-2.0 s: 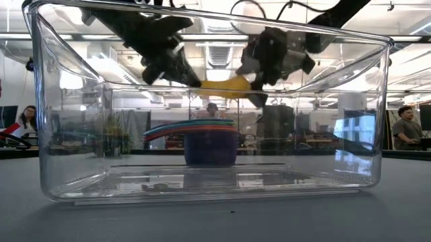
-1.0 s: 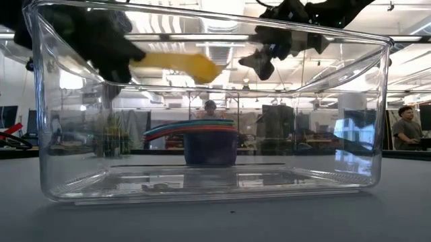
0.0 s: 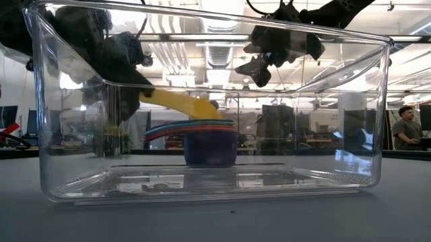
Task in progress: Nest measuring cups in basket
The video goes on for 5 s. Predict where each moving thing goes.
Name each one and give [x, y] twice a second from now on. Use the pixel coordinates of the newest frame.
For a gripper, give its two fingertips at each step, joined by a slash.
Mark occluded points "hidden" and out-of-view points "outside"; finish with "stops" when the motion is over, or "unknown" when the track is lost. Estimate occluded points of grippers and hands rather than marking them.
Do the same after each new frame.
yellow measuring cup: [187, 106] [189, 115] [191, 123] [192, 123] [196, 122] [196, 122] [196, 122] [196, 122] [196, 122] [172, 130] [122, 159]
robot's left gripper: [155, 94]/[154, 92] [160, 104]/[157, 90] [166, 103]/[167, 101] [169, 130]/[170, 130] [174, 132]/[174, 130] [182, 107]/[182, 102] [190, 75]/[187, 70] [205, 87]/[205, 87] [207, 105]/[207, 105] [180, 126]/[180, 126] [181, 112]/[181, 112]

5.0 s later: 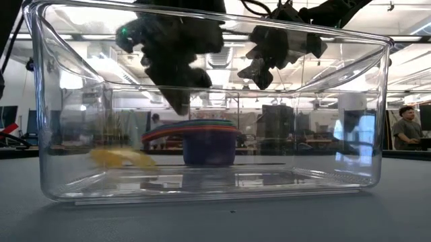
yellow measuring cup: [122, 159] [123, 159] [125, 159] [128, 159] [131, 159] [115, 137] [117, 116] [159, 102] [187, 97] [187, 109] [187, 121]
robot's left gripper: [181, 114]/[181, 114] [148, 102]/[148, 102] [109, 145]/[107, 143] [92, 154]/[98, 149] [102, 159]/[108, 154] [102, 158]/[103, 157] [145, 86]/[145, 86] [193, 69]/[193, 69] [206, 94]/[206, 94] [216, 109]/[216, 109] [209, 99]/[202, 98]
robot's right gripper: [247, 57]/[240, 73] [252, 61]/[245, 78] [248, 58]/[241, 75] [249, 59]/[241, 75] [249, 58]/[241, 75] [249, 59]/[241, 75] [245, 66]/[240, 80] [266, 35]/[258, 52] [302, 14]/[290, 33] [307, 20]/[295, 38] [306, 23]/[294, 40]

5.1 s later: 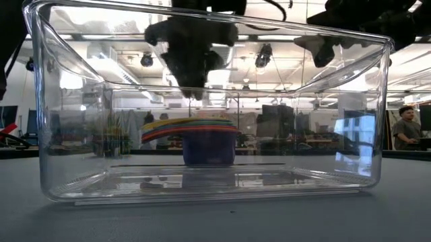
yellow measuring cup: [187, 124] [187, 124] [187, 124] [187, 124] [187, 124] [188, 124] [190, 124] [191, 124] [191, 124] [197, 110] [203, 86]
stack of nested measuring cups with purple base: [202, 141] [202, 141] [202, 141] [202, 141] [202, 141] [203, 141] [206, 141] [206, 141] [207, 141] [212, 129] [218, 107]
robot's left gripper: [197, 98]/[188, 96] [187, 95]/[177, 89] [179, 110]/[169, 104] [184, 121]/[170, 115] [182, 139]/[168, 135] [175, 140]/[167, 139] [173, 140]/[168, 139] [177, 142]/[170, 140] [174, 147]/[169, 147] [176, 138]/[171, 137] [180, 102]/[177, 99]
robot's right gripper: [305, 23]/[294, 41] [306, 26]/[294, 44] [306, 27]/[294, 44] [303, 32]/[292, 49] [302, 34]/[292, 51] stops

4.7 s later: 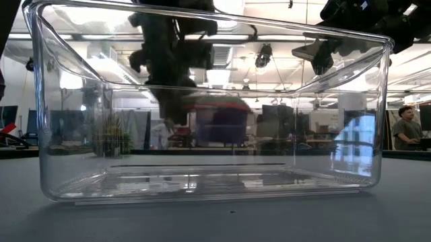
yellow measuring cup: [201, 101] [204, 77] [208, 52] [212, 28] [211, 40] [211, 52] [210, 65] [208, 81] [205, 97] [203, 107] [203, 107]
stack of nested measuring cups with purple base: [215, 120] [221, 98] [227, 75] [232, 52] [232, 65] [232, 78] [232, 91] [229, 108] [225, 124] [224, 134] [224, 134]
clear plastic bin: [206, 108] [206, 108] [206, 108] [206, 108] [204, 110] [202, 112] stops
robot's left gripper: [181, 124]/[177, 123] [178, 80]/[177, 75] [173, 52]/[172, 42] [176, 73]/[173, 59] [169, 120]/[165, 113] [158, 126]/[153, 124] [182, 106]/[178, 101] [177, 128]/[170, 124] [179, 66]/[171, 48] [130, 27]/[128, 21] [86, 13]/[86, 13]
robot's right gripper: [302, 36]/[292, 52] [300, 39]/[291, 55] [296, 41]/[289, 56] [294, 39]/[288, 53] [294, 38]/[287, 52] [294, 38]/[287, 52] [294, 38]/[287, 52] [294, 38]/[287, 52] [295, 35]/[288, 49] [316, 25]/[306, 36] [325, 44]/[323, 48]

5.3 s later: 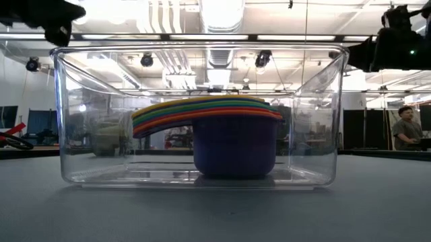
robot's left gripper: [85, 11]/[85, 11] [95, 38]/[95, 38] [97, 49]/[97, 49] stops
robot's right gripper: [325, 65]/[325, 66] [324, 79]/[324, 79] [326, 85]/[326, 85] stops

